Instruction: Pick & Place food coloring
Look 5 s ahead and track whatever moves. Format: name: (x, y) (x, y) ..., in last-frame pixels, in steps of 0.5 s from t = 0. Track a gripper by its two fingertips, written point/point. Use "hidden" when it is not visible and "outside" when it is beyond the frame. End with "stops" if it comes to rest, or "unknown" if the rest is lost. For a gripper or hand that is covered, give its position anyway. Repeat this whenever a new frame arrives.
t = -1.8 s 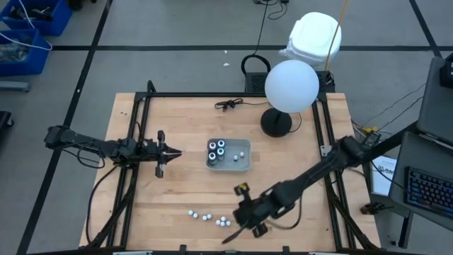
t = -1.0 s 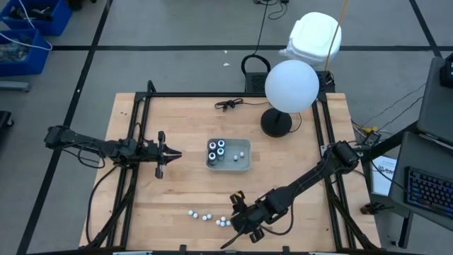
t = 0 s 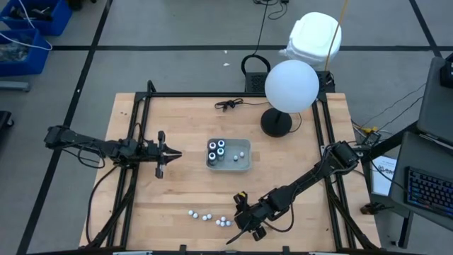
small white-capped food coloring bottle: hidden hidden hidden hidden hidden (268, 175) (268, 162) (245, 154) hidden hidden hidden
robot's right gripper: (239, 226)/(235, 216) (238, 225)/(234, 216) (238, 224)/(234, 217) (237, 225)/(236, 223) (244, 206)/(243, 204) (269, 174)/(268, 172) (269, 163)/(268, 160) (240, 152)/(240, 149) (232, 148)/(233, 146) stops

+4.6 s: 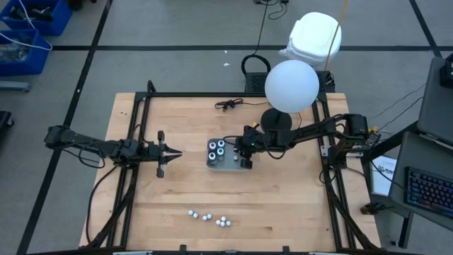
robot's right gripper: (233, 149)/(233, 147) (232, 146)/(232, 144) (233, 148)/(233, 146) (232, 148)/(233, 143) (247, 141)/(248, 138) (262, 144)/(262, 144) (259, 155)/(259, 155) (254, 159)/(254, 159) (252, 162)/(252, 162) (254, 162)/(254, 162) (261, 167)/(261, 167)

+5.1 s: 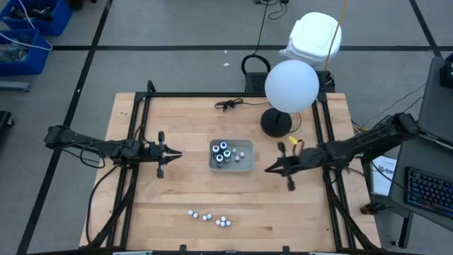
robot's left gripper: (183, 154)/(183, 156) (183, 153)/(183, 156) (183, 154)/(183, 156) (182, 146)/(182, 149) (193, 171)/(193, 171) (199, 201)/(198, 207) (193, 210)/(191, 223) (193, 209)/(190, 222) (194, 208)/(191, 221) (193, 208)/(190, 221) (192, 209)/(190, 217)
robot's right gripper: (264, 170)/(264, 170) (280, 159)/(280, 159) (280, 153)/(280, 153) stops

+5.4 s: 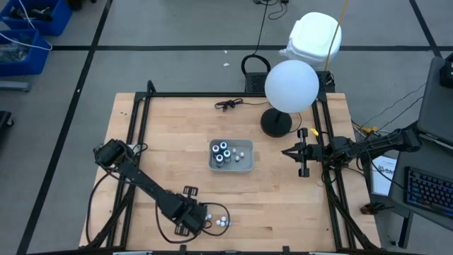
small white-capped food coloring bottle: hidden hidden hidden hidden (178, 166) (205, 163) hidden hidden hidden hidden hidden
robot's left gripper: (193, 208)/(192, 214) (192, 209)/(191, 215) (189, 206)/(189, 209) (184, 174)/(183, 178) (178, 167)/(178, 169) (206, 161)/(206, 165) (242, 156)/(242, 159) (242, 154)/(242, 157) (244, 158)/(244, 161) stops

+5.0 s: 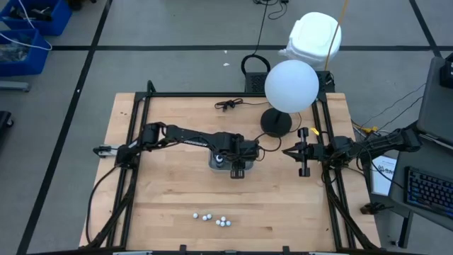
robot's left gripper: (243, 157)/(243, 164) (226, 149)/(225, 157) (175, 135)/(175, 135) (184, 143)/(184, 143) (182, 149)/(182, 150) (182, 154)/(182, 154) (183, 145)/(183, 146) stops
robot's right gripper: (283, 151)/(283, 151) (282, 151)/(282, 151) (282, 151)/(282, 151) (281, 152)/(281, 152) (279, 153)/(279, 153) (279, 154)/(279, 154) (280, 150)/(280, 150) (255, 168)/(255, 168) (237, 199)/(237, 199) (228, 223)/(227, 221) (229, 227)/(226, 219)

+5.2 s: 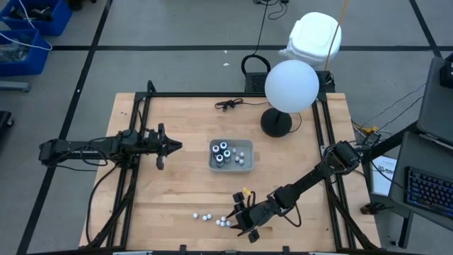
green food coloring bottle: (228, 223) (227, 224) (228, 231) stops
pink food coloring bottle: (223, 219) (223, 219) (222, 218) (222, 218) (222, 218) (222, 218) (222, 218) (222, 218) (222, 218) (217, 223) (205, 234)
robot's right gripper: (229, 227)/(226, 218) (229, 230)/(227, 222) (228, 228)/(226, 220) (226, 224)/(225, 215) (223, 220)/(221, 212) (223, 221)/(221, 213) (222, 219)/(220, 212) (223, 221)/(220, 214) (223, 220)/(219, 214) stops

